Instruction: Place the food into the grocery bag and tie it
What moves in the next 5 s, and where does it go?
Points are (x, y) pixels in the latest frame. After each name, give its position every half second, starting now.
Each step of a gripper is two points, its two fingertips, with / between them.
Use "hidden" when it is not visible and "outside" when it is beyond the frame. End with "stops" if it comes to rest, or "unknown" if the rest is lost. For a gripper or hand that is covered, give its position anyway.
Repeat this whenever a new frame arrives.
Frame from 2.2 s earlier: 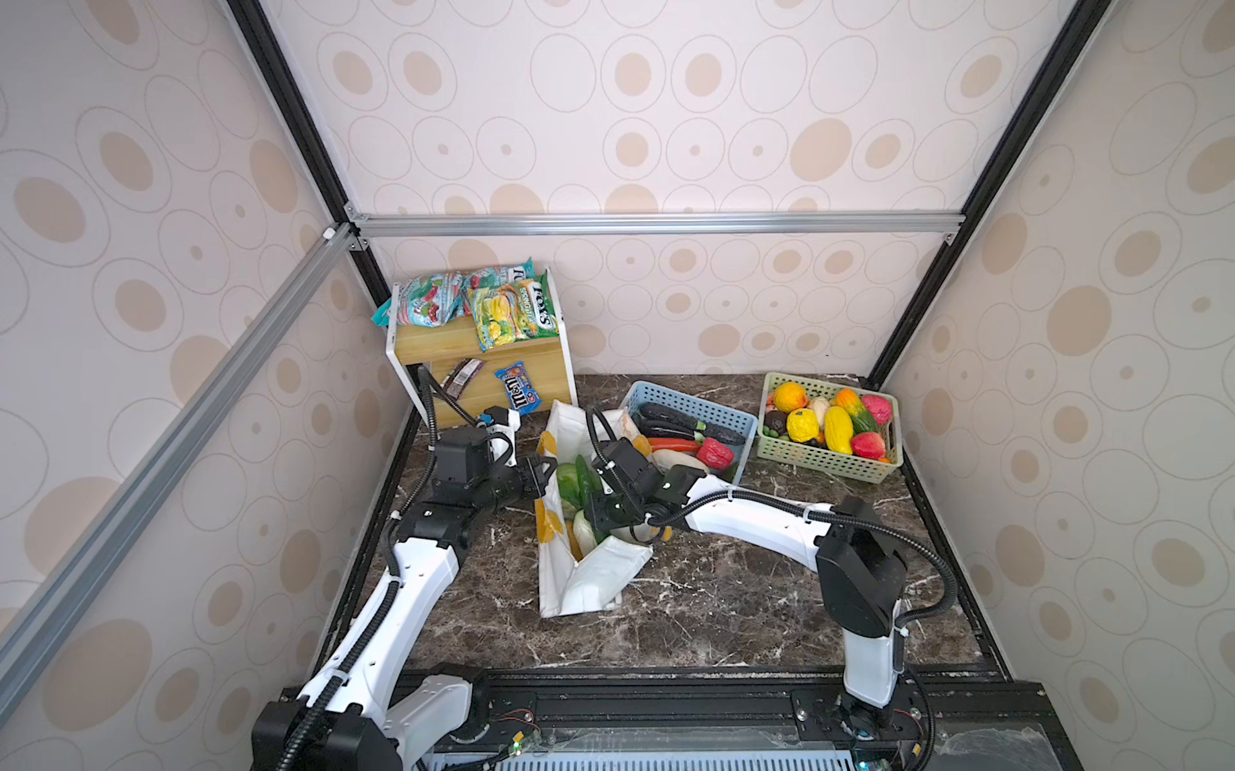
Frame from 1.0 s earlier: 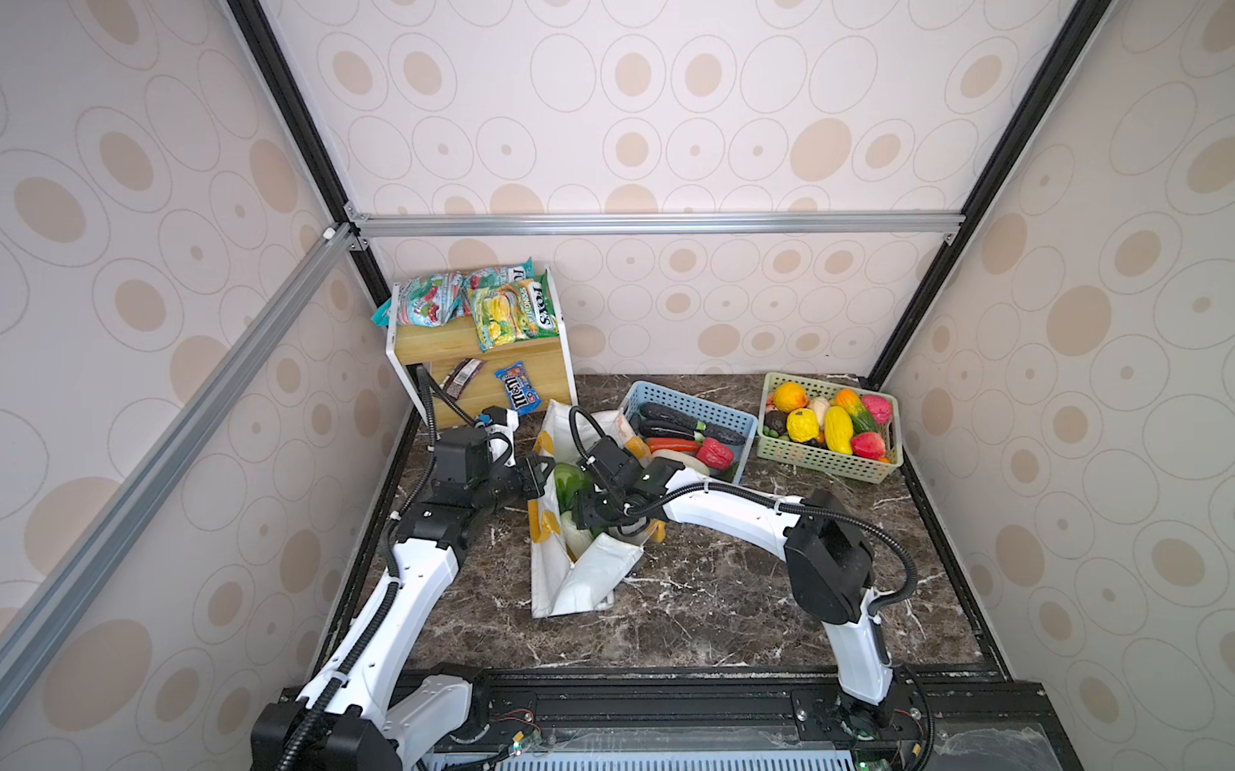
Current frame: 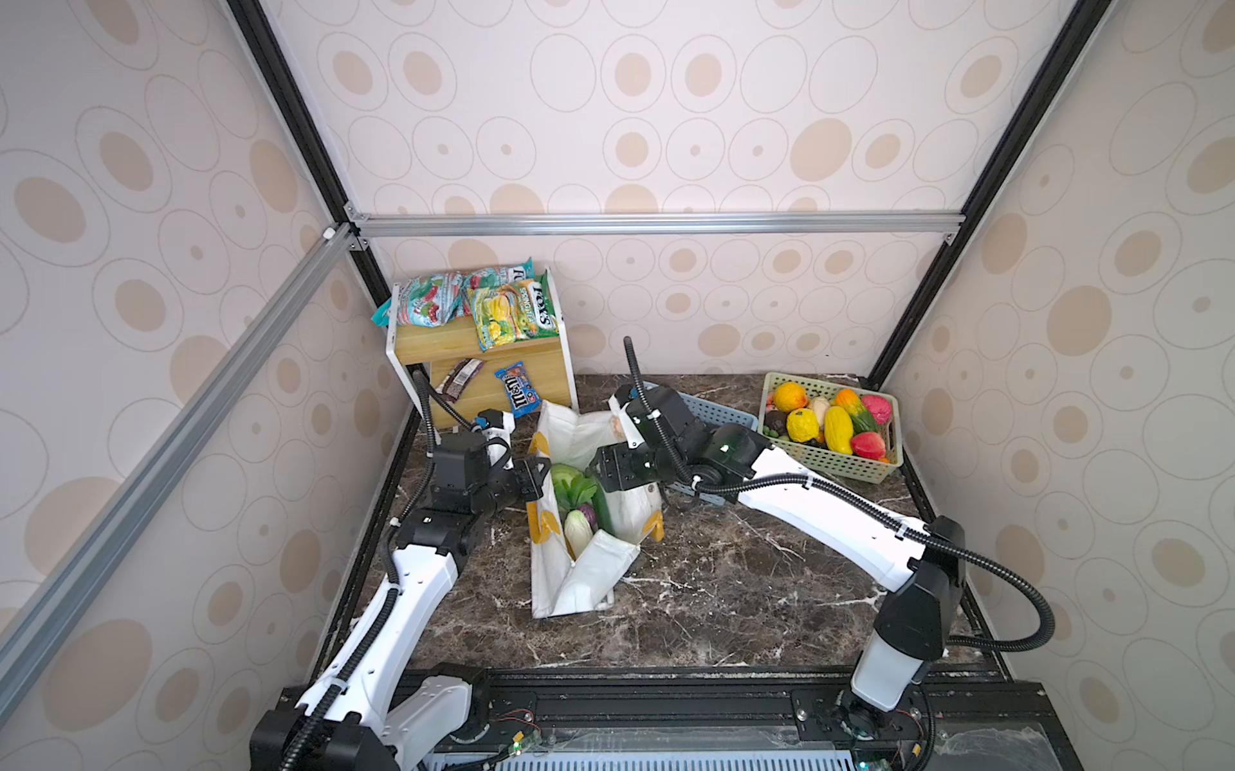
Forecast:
right gripper: (594, 455)/(602, 488) (627, 435)/(635, 463) (634, 434)/(642, 461) (626, 431)/(636, 458) (625, 430)/(636, 455) (625, 431)/(638, 454) (625, 434)/(641, 455) (636, 432)/(648, 455) stops

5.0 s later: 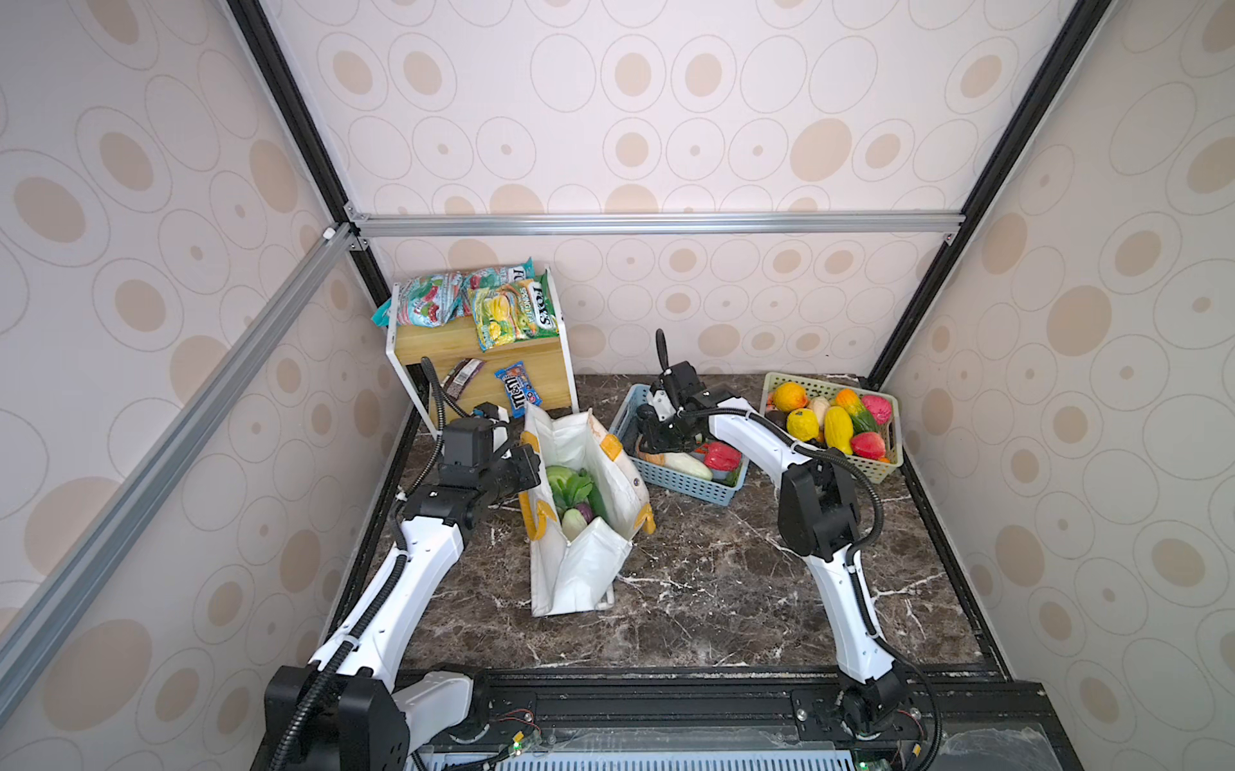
tan potato: (652, 447) (657, 435) (661, 423) (663, 409) (616, 451) (607, 482) (598, 512) stops
right gripper: (641, 434)/(652, 455) (646, 422)/(657, 442) (651, 409)/(661, 429) (657, 394)/(668, 418) (608, 438)/(619, 461) (597, 467)/(608, 490) (587, 497)/(597, 520) (581, 494)/(591, 525) (599, 469)/(604, 503) (637, 458)/(644, 490) (649, 477)/(654, 506)

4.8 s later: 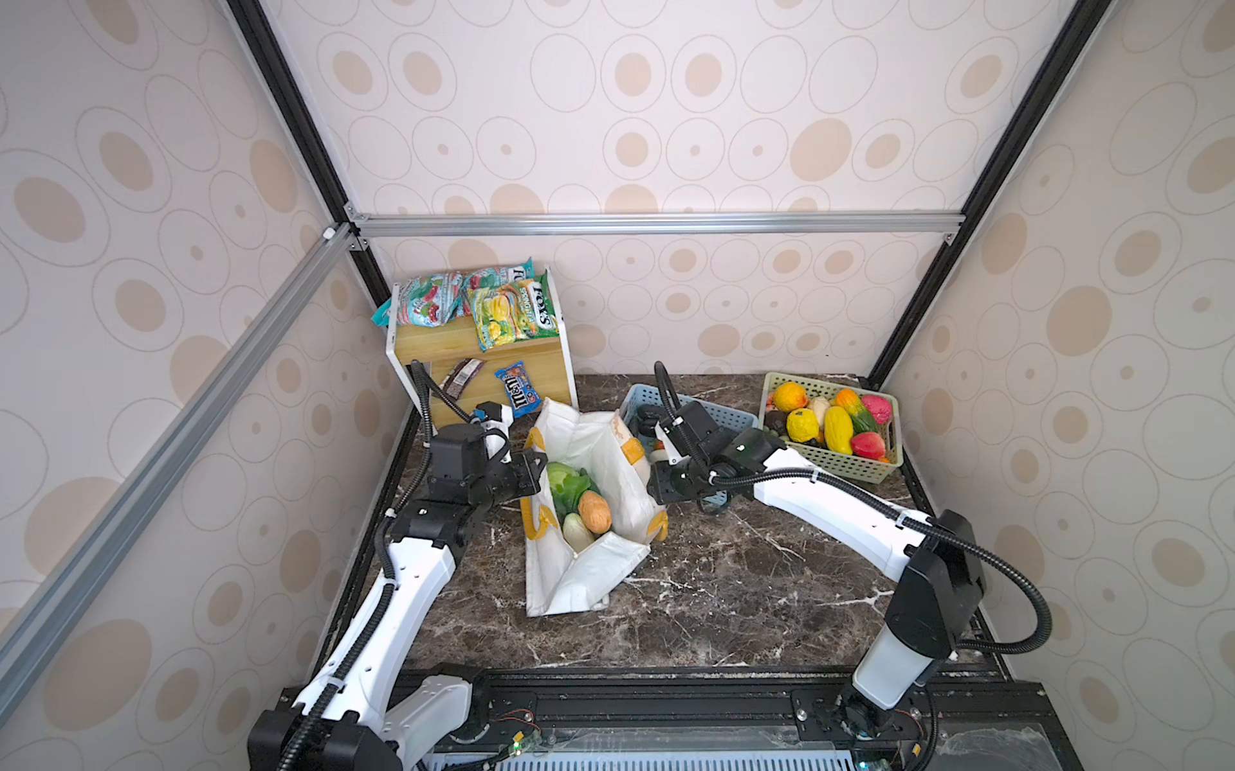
white grocery bag with yellow handles: (587, 509) (587, 508) (592, 507) (608, 510) stops
green leafy vegetable: (569, 488) (569, 487) (573, 486) (589, 488) stops
tan potato: (594, 513) (595, 512) (601, 510) (620, 508) (632, 506) stops
right gripper: (650, 472)/(654, 501) (649, 486)/(655, 511) (653, 490)/(659, 509) (665, 486)/(671, 504) (680, 470)/(686, 491) (715, 445)/(722, 469) (775, 427)/(785, 452) (768, 433)/(780, 460) (771, 428)/(784, 453) stops

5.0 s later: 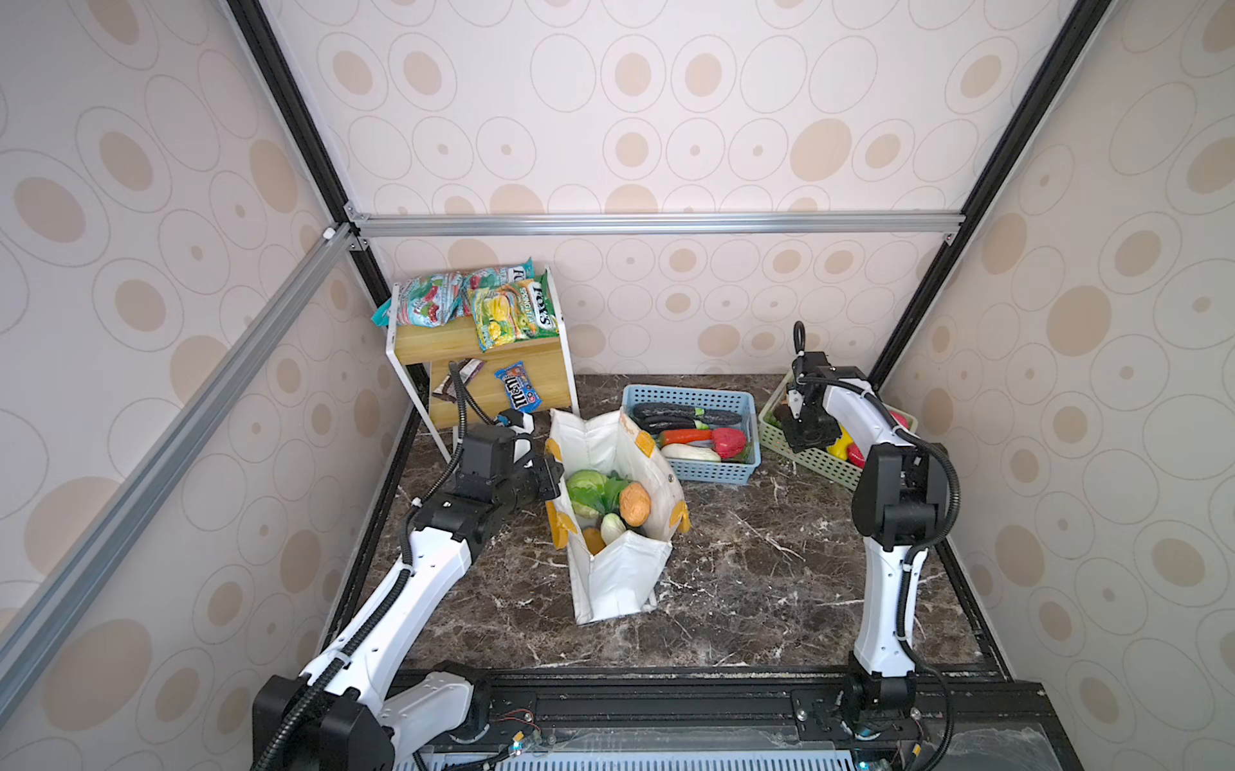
green fruit basket: (836, 432) (839, 459) (840, 484) (836, 501) stops
red and yellow peach: (863, 455) (847, 482) (823, 503) (803, 513) (799, 515) (801, 515) (801, 515) (801, 517) (801, 517) (805, 517) (798, 508)
long yellow mango: (841, 438) (842, 458) (832, 482) (821, 498) stops
right gripper: (780, 430)/(793, 453) (781, 433)/(792, 458) (779, 446)/(790, 468) (780, 451)/(794, 474) (786, 454)/(803, 478) (791, 486)/(814, 507) (787, 499)/(816, 518) (785, 503)/(816, 522) (787, 504)/(816, 522) (794, 505)/(819, 522) (789, 495)/(810, 513)

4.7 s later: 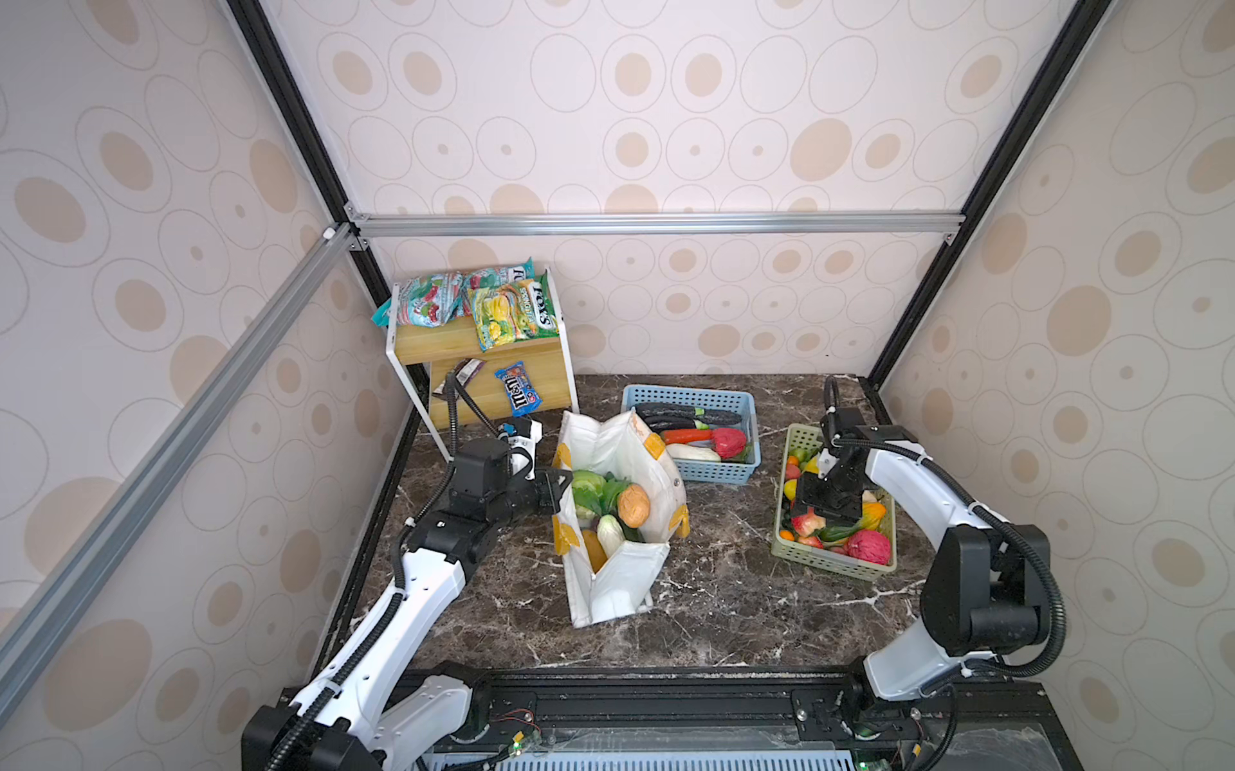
white grocery bag with yellow handles: (617, 515) (624, 523) (630, 531) (637, 540) stops
green leafy vegetable: (596, 493) (607, 501) (618, 509) (629, 517) stops
tan potato: (633, 505) (641, 516) (648, 527) (656, 538) stops
red and yellow peach: (809, 518) (791, 502) (773, 485) (754, 468) (697, 482) (661, 505) (648, 519) (649, 526) (652, 541) (651, 551) (650, 559)
left gripper: (571, 472)/(569, 480) (585, 479)/(583, 486) (598, 485)/(596, 493) stops
right gripper: (799, 505)/(822, 522) (782, 488)/(801, 506) (764, 470)/(781, 490) (747, 453)/(760, 474) (688, 466)/(698, 491) (652, 488)/(659, 514) (636, 502)/(644, 528) (634, 510)/(643, 537) (630, 516)/(641, 547) (648, 485)/(655, 518) (671, 445)/(673, 478)

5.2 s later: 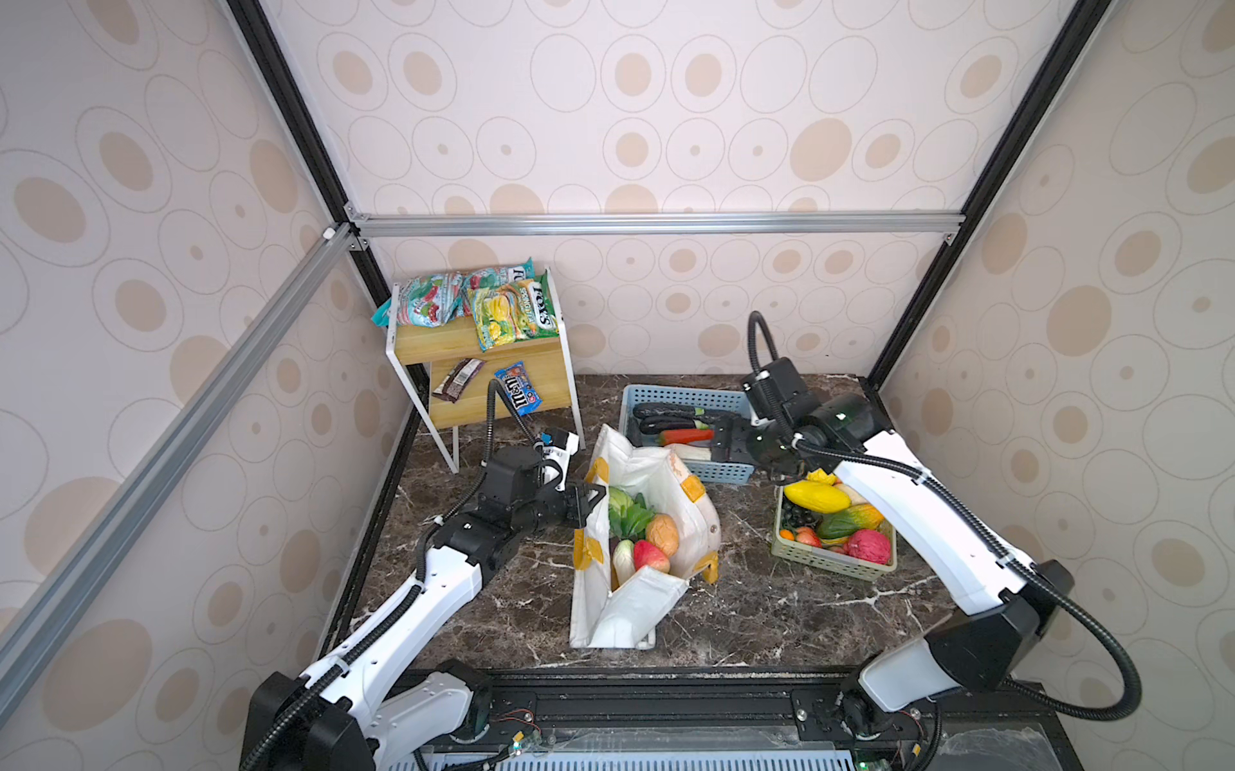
long yellow mango: (816, 495) (816, 495) (816, 495) (816, 495) (816, 495) (816, 494) (816, 493) (817, 483) (814, 471) (793, 464) (768, 459)
right gripper: (716, 428)/(718, 461) (781, 452)/(805, 482) (799, 477)/(831, 512) (805, 484)/(825, 526) (809, 484)/(816, 528) (810, 484)/(810, 521) (810, 482)/(809, 516) (807, 469)/(811, 503) (798, 452)/(809, 487) (778, 446)/(796, 481) (754, 441)/(776, 476)

